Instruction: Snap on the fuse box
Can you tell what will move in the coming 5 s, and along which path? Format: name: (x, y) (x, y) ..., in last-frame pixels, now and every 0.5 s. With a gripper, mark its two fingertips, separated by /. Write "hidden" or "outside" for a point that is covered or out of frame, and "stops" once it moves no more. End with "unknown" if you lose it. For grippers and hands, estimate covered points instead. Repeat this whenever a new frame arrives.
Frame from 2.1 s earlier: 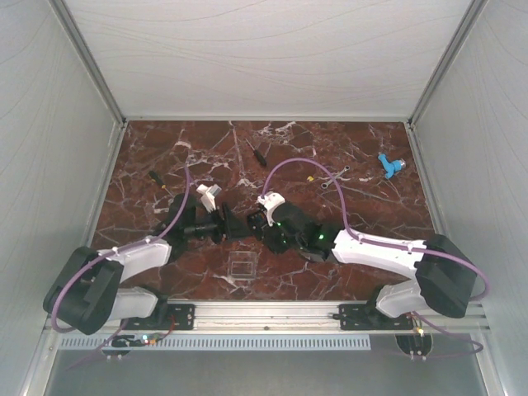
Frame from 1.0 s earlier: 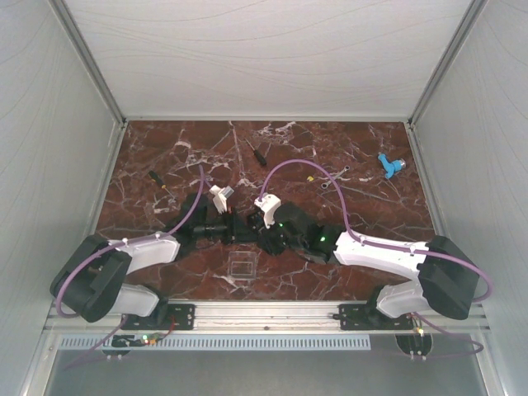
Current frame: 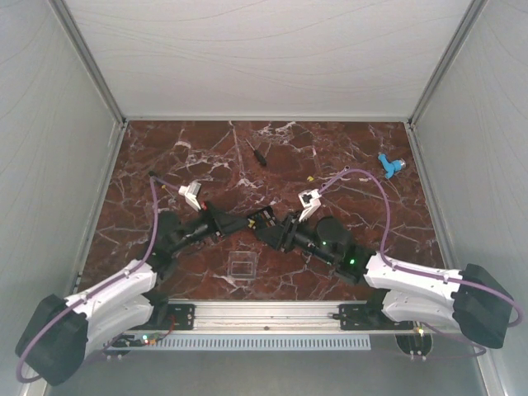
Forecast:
robot's left gripper: (249, 221)/(249, 220) (248, 217)/(248, 217) (248, 219)/(248, 218) (251, 220)/(251, 220) (240, 222)/(243, 219) (234, 220)/(243, 213) (243, 231)/(249, 225) (249, 234)/(252, 229) (254, 233)/(256, 230) stops
robot's right gripper: (257, 231)/(262, 229) (252, 221)/(256, 220) (252, 217)/(254, 217) (253, 217)/(254, 216) (258, 205)/(258, 205) (257, 209)/(258, 209) (257, 224)/(258, 224) stops

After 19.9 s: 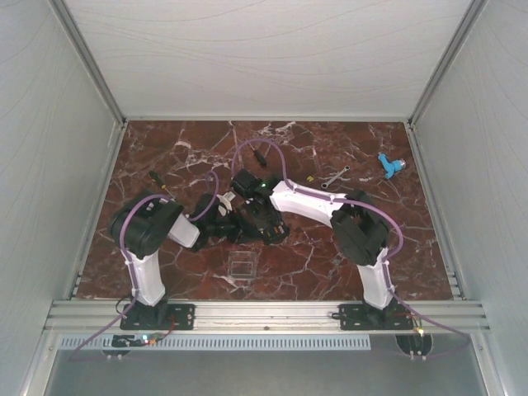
robot's left gripper: (261, 237)/(262, 236) (262, 237)/(263, 236) (262, 237)/(263, 236) (262, 237)/(263, 236) (262, 237)/(263, 236) (262, 237)/(263, 236) (264, 240)/(265, 239) (265, 245)/(268, 243) (239, 231)/(257, 226) (219, 225)/(242, 220) (217, 226)/(241, 221)
robot's right gripper: (266, 233)/(267, 232) (265, 231)/(267, 230) (265, 230)/(267, 229) (266, 232)/(268, 231) (267, 234)/(268, 233) (269, 238)/(270, 237) (265, 238)/(270, 235) (281, 207)/(294, 202) (306, 179)/(319, 178) (306, 170)/(316, 169) (311, 178)/(319, 177)

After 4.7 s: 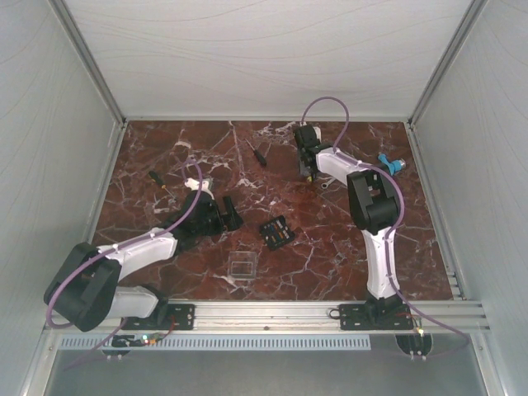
small yellow fuse: (310, 178) hidden hidden (320, 180) (321, 180) (320, 181) (318, 186) hidden hidden hidden hidden
robot's left gripper: (218, 225)/(241, 220) (217, 226)/(241, 222) (218, 227)/(242, 222) (219, 227)/(242, 222) (219, 227)/(243, 223) (220, 228)/(244, 223) (224, 230)/(244, 226) (236, 224)/(252, 223) (253, 219)/(263, 221) (264, 209)/(271, 212) (267, 209)/(269, 210)
robot's right gripper: (308, 174)/(317, 173) (315, 181)/(324, 181) (315, 181)/(324, 179) (316, 179)/(323, 177) (319, 178)/(326, 178) (319, 179)/(325, 178) (311, 189)/(316, 188) (285, 195)/(290, 194) (271, 202)/(276, 202) (269, 204)/(273, 204) (268, 205)/(272, 205)

